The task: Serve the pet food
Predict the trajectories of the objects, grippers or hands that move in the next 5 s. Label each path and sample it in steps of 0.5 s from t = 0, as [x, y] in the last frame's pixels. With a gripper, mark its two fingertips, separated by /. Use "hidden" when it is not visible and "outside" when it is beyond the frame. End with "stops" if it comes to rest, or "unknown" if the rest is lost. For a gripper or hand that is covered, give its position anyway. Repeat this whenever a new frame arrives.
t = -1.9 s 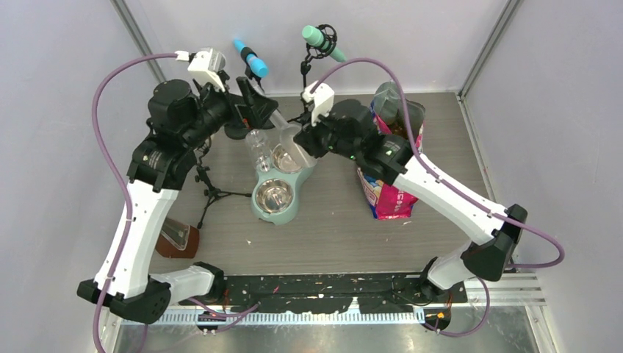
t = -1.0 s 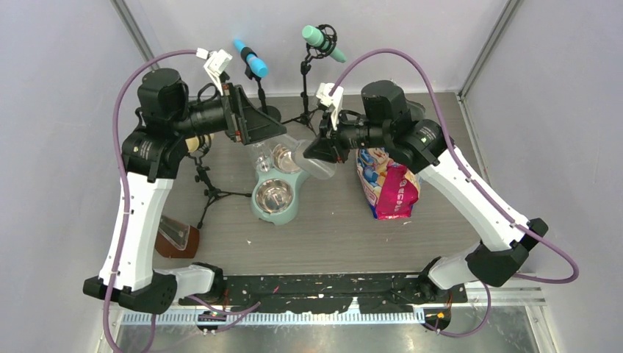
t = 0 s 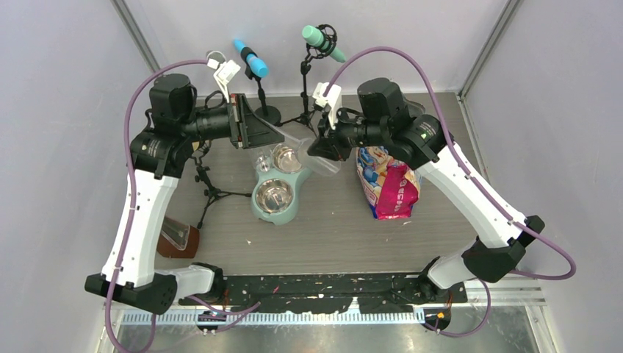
clear plastic scoop: [308, 153] [309, 154] [305, 147] [297, 135] [296, 135] [298, 131] [299, 128] [300, 127] [300, 127] [299, 127] [295, 134]
pink pet food bag: [390, 156] [390, 156] [390, 156] [390, 156] [390, 156] [391, 154] [398, 151] [407, 147] [413, 143] [402, 146] [378, 158]
robot's left gripper: [282, 136]/[285, 137] [284, 138]/[286, 139] [282, 134]/[285, 135] [268, 123]/[272, 123] [268, 124]/[272, 123] [270, 120]/[274, 119] [272, 117]/[276, 117] [273, 114]/[277, 114] [273, 114]/[277, 114] [274, 115]/[277, 115] [271, 122]/[275, 121]
robot's right gripper: [311, 149]/[312, 147] [313, 153]/[314, 151] [316, 146]/[332, 125] [397, 100]/[428, 98] [416, 117]/[435, 119] [424, 119]/[424, 119] [431, 113]/[431, 113] [435, 102]/[435, 102] [454, 103]/[455, 103] [420, 105]/[421, 105] [372, 119]/[373, 119]

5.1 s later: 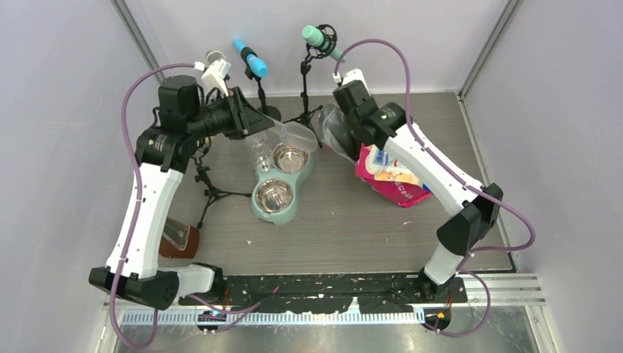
clear plastic scoop: [294, 135] [291, 154] [314, 158] [331, 164] hidden hidden hidden [347, 174] [345, 172] [340, 175] [337, 178]
pink pet food bag: [376, 159] [368, 162] [364, 163] [365, 164] [364, 166] [363, 169] [366, 171] [373, 171] [376, 168] stops
robot's left gripper: [268, 123]/[273, 122] [268, 140]/[272, 139] [285, 148]/[289, 146] [308, 156]/[312, 154] [315, 177]/[319, 174] [320, 174]/[324, 171] [325, 172]/[328, 168] [327, 162]/[328, 159] [321, 165]/[322, 162] [307, 178]/[309, 174] [303, 174]/[305, 171]
robot's right gripper: [367, 122]/[368, 121] [351, 146]/[352, 146] [350, 153]/[350, 152] [350, 154]/[351, 154] [341, 165]/[341, 165] [340, 170]/[340, 170] [342, 170]/[343, 169] [355, 160]/[355, 160] [368, 152]/[368, 152] [368, 154]/[368, 154] [364, 157]/[365, 157]

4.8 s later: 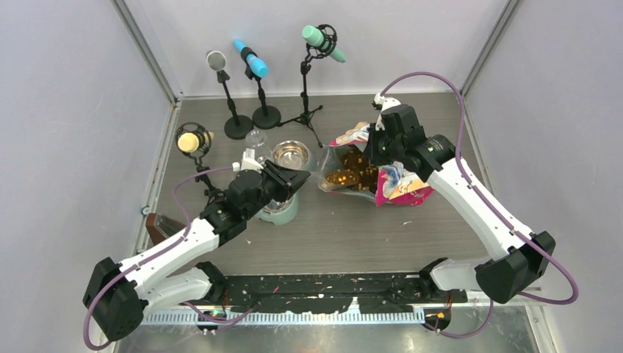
clear plastic scoop: [337, 178] [338, 178] [338, 174] [333, 163] [317, 154] [293, 141] [280, 139] [278, 144] [277, 151] [276, 159] [277, 165]
robot's left gripper: [305, 177]/[307, 173] [301, 174]/[303, 170] [307, 172]/[307, 169] [297, 168]/[297, 165] [288, 158]/[287, 156] [261, 149]/[260, 146] [245, 152]/[245, 149] [250, 157]/[251, 154] [249, 160]/[250, 157] [252, 166]/[253, 162] [252, 171]/[254, 166]
robot's right gripper: [367, 155]/[367, 155] [363, 156]/[363, 156] [366, 153]/[366, 153] [372, 148]/[372, 148] [373, 149]/[373, 148] stops

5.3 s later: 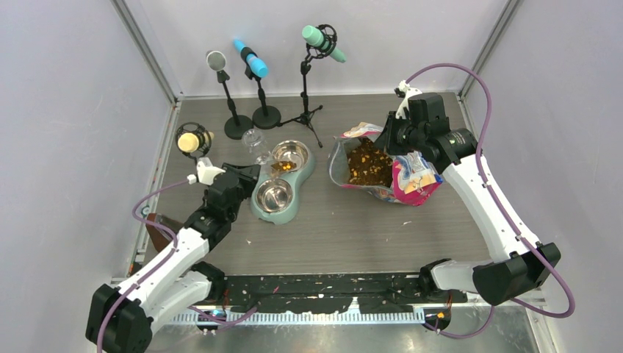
clear plastic scoop: [278, 168] [280, 167] [279, 165] [277, 162] hidden hidden hidden [272, 184] [272, 189] [275, 192] [279, 192]
robot's left gripper: [254, 170]/[256, 166] [256, 170]/[258, 165] [259, 163]/[261, 158] [259, 160]/[262, 155] [261, 159]/[263, 154] [264, 154]/[267, 150] [268, 150]/[274, 146] [265, 153]/[271, 151] [254, 185]/[260, 183] [262, 189]/[268, 189] [272, 183]/[278, 184]

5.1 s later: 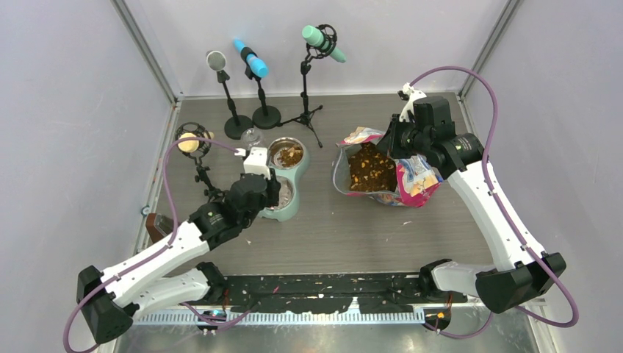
clear plastic scoop: [279, 192] [282, 192] [278, 192] [271, 192] [269, 190] [266, 184] hidden hidden [239, 145] [296, 137] [347, 171]
robot's left gripper: [273, 183]/[279, 183] [277, 185]/[283, 186] [271, 182]/[277, 183] [239, 179]/[246, 177] [239, 178]/[245, 176] [242, 168]/[248, 165] [247, 162]/[252, 160] [247, 157]/[252, 154] [231, 145]/[237, 143] [268, 129]/[274, 131] [334, 167]/[339, 169]

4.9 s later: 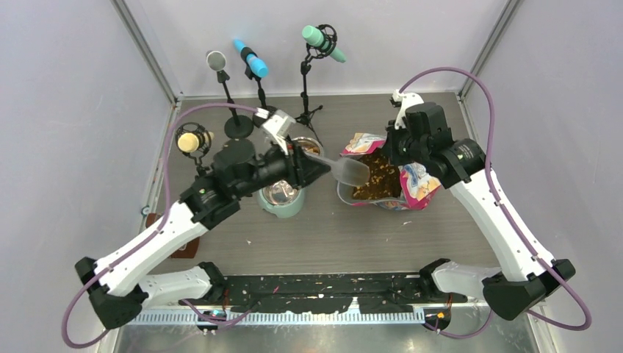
clear plastic scoop: [344, 170] [356, 174] [344, 168] [348, 171] [351, 171] [343, 166] [338, 164] [330, 162] [323, 161] [312, 161] [273, 168]
pink pet food bag: [389, 174] [384, 176] [371, 176] [370, 176] [370, 176] [370, 174] [373, 174] [376, 173] [378, 173] stops
robot's left gripper: [325, 162]/[330, 165] [341, 167]/[347, 168] [318, 161]/[324, 160] [326, 168]/[332, 166] [336, 166]/[340, 164] [322, 162]/[325, 159] [307, 168]/[309, 165] [303, 177]/[304, 175] [285, 173]/[285, 171] [276, 165]/[276, 162] [238, 180]/[238, 178]
robot's right gripper: [384, 152]/[385, 152] [378, 160]/[378, 160] [361, 162]/[361, 162] [356, 164]/[356, 164] [357, 165]/[358, 165] [363, 161]/[364, 161] [369, 158]/[369, 158] [374, 154]/[375, 154] stops

